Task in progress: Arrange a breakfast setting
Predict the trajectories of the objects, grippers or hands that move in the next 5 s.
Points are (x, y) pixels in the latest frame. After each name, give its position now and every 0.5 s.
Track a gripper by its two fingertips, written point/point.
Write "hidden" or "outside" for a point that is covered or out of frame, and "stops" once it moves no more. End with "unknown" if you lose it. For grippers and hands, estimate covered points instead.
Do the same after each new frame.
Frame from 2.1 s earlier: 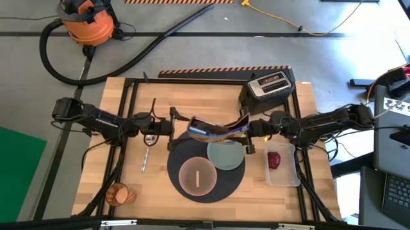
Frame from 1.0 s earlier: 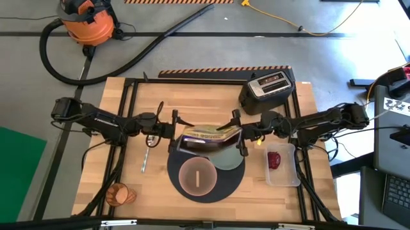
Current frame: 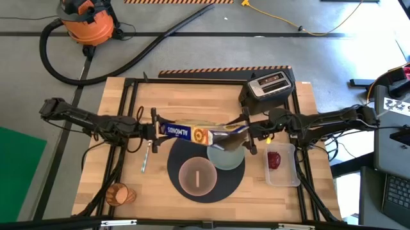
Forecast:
almond cereal box: (202, 134) (188, 121) (187, 121) (184, 113) (184, 114) (190, 116) (195, 118) (193, 125) (190, 132) (188, 134) (188, 131)
robot's left gripper: (175, 122)/(175, 135) (163, 115)/(165, 128) (164, 115)/(165, 127) (158, 111)/(160, 123) (150, 109)/(152, 122) (158, 112)/(160, 125) (165, 109)/(168, 122) (169, 109)/(171, 125) (169, 110)/(171, 127) (167, 109)/(169, 124) (166, 106)/(168, 120)
robot's right gripper: (228, 142)/(225, 125) (242, 133)/(242, 116) (232, 121)/(233, 105) (231, 119)/(230, 104) (231, 116)/(229, 100) (211, 122)/(206, 105) (205, 123)/(202, 110) (203, 122)/(201, 112) (200, 127)/(198, 118) stops

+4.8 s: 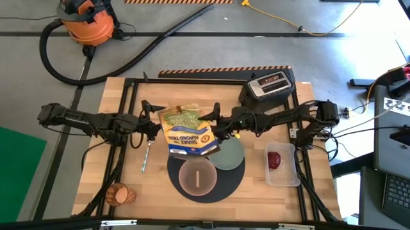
almond cereal box: (188, 132) (188, 130) (186, 123) (179, 118) (179, 117) (182, 115) (189, 113) (197, 111) (198, 113) (196, 116) (190, 132)
robot's left gripper: (166, 107)/(167, 122) (169, 108)/(171, 122) (170, 107)/(174, 124) (173, 107)/(177, 125) (180, 106)/(183, 121) (176, 106)/(178, 118) (177, 105)/(179, 117) (173, 103)/(175, 120) (179, 106)/(181, 124) (175, 113)/(174, 126) (168, 113)/(165, 127)
robot's right gripper: (199, 129)/(198, 121) (199, 125)/(198, 118) (199, 123)/(198, 114) (202, 122)/(201, 112) (205, 122)/(203, 112) (203, 120)/(200, 108) (199, 122)/(196, 110) (200, 120)/(197, 111) (202, 121)/(198, 112) (201, 122)/(197, 113) (208, 142)/(200, 131)

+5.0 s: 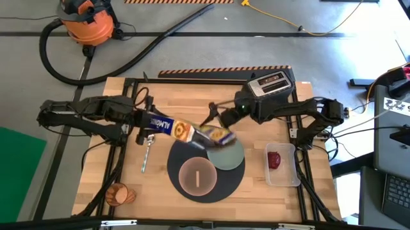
almond cereal box: (190, 132) (185, 128) (168, 132) (163, 149) (167, 151) (171, 152) (174, 153) stops
robot's left gripper: (168, 113)/(165, 127) (163, 114)/(161, 127) (148, 125)/(143, 137) (143, 135)/(137, 146) (144, 129)/(138, 139) (148, 126)/(141, 137) (157, 131)/(149, 141) (161, 127)/(152, 137) (162, 129)/(153, 137) (166, 129)/(156, 135) (166, 128)/(157, 134)
robot's right gripper: (208, 142)/(200, 131) (222, 144)/(209, 128) (238, 133)/(229, 114) (234, 119)/(233, 101) (234, 117)/(234, 99) (234, 118)/(235, 100) stops

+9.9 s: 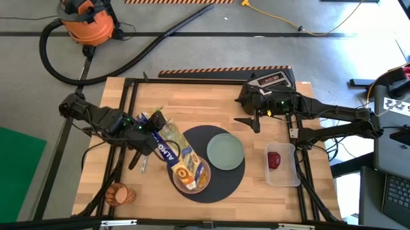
almond cereal box: (172, 150) (170, 151) (170, 150) (170, 150) (168, 148) (165, 145) (165, 145) (165, 146) (165, 146) (164, 146) (162, 148)
robot's left gripper: (163, 127)/(153, 134) (162, 128)/(152, 135) (161, 127)/(152, 134) (159, 126)/(151, 135) (156, 126)/(148, 135) (150, 126)/(144, 135) (148, 124)/(143, 134) (147, 125)/(141, 135) (146, 127)/(140, 137) stops
robot's right gripper: (234, 119)/(235, 101) (234, 119)/(235, 102) (234, 119)/(235, 101) (234, 119)/(235, 102) (232, 120)/(232, 103) (218, 135)/(220, 117) (212, 152)/(212, 141) (204, 164)/(204, 153) (199, 166)/(200, 154) (194, 162)/(197, 151) (190, 162)/(190, 158)

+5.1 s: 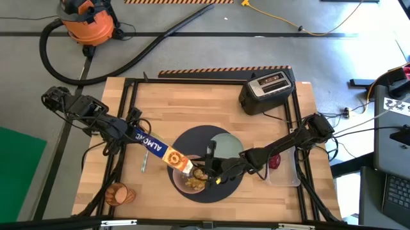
almond cereal box: (162, 149) (163, 148) (164, 147) (170, 146) (205, 143) (233, 141) stops
pink bowl: (192, 174) (192, 174) (192, 174) (192, 174) (195, 181) (200, 190) stops
robot's left gripper: (145, 131)/(139, 141) (144, 132)/(138, 142) (145, 132)/(139, 142) (147, 130)/(142, 142) (151, 120)/(148, 138) (151, 116)/(149, 133) (151, 115)/(149, 133) (151, 113)/(151, 131) (153, 114)/(154, 131) (161, 115)/(163, 132) (176, 118)/(178, 134)
robot's right gripper: (189, 162)/(190, 160) (187, 164)/(187, 164) (186, 159)/(186, 159) (188, 145)/(188, 145) (187, 132)/(187, 132) (187, 114)/(187, 114) (218, 106)/(217, 99) (240, 127)/(237, 117) (237, 134)/(233, 124) (233, 130)/(233, 129) (232, 124)/(232, 124)

